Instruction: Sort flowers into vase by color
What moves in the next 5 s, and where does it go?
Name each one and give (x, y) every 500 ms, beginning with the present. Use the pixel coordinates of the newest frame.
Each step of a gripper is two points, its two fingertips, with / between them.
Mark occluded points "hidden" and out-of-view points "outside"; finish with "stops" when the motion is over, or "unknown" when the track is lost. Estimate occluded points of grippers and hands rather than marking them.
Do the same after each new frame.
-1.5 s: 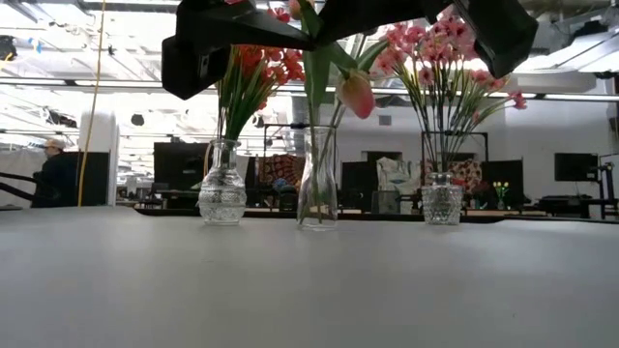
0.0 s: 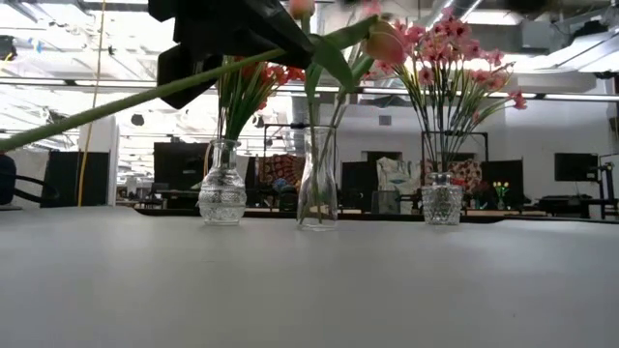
pink tulip with green stem: (247, 70) (278, 50) (309, 31) (339, 12) (346, 15) (345, 24) (335, 48) (334, 68) (334, 88) (334, 104) (333, 103)
robot's left gripper: (309, 58)/(309, 57) (324, 3)/(324, 3) outside outside outside outside outside (359, 33)/(361, 33) (347, 32)/(357, 30) outside outside
robot's right gripper: (340, 12)/outside outside outside (465, 50)/(470, 50) (419, 41)/(411, 47) (454, 72)/(443, 80) (472, 73)/(460, 81) (497, 62)/(483, 69) (513, 51)/(498, 60) (515, 54)/(501, 63) (519, 59)/(504, 68)

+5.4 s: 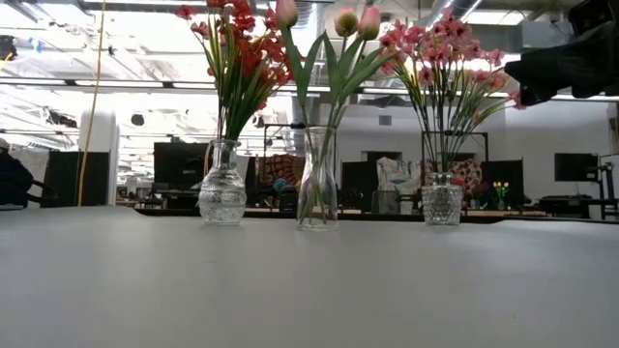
robot's left gripper: outside (201, 16)/(201, 16) (195, 52)/(195, 52) (168, 74)/(168, 74) (168, 97)/(168, 97) (168, 97)/(168, 97) (171, 129)/(171, 129) (171, 124)/(171, 124) (167, 96)/(167, 96) stops
robot's right gripper: (519, 61)/(504, 69) (504, 72)/(493, 77) (497, 82)/(488, 88) (497, 83)/(488, 89) (501, 91)/(491, 98) (496, 94)/(486, 100) (490, 116)/(481, 120) (490, 107)/(482, 112) (492, 99)/(484, 104) stops

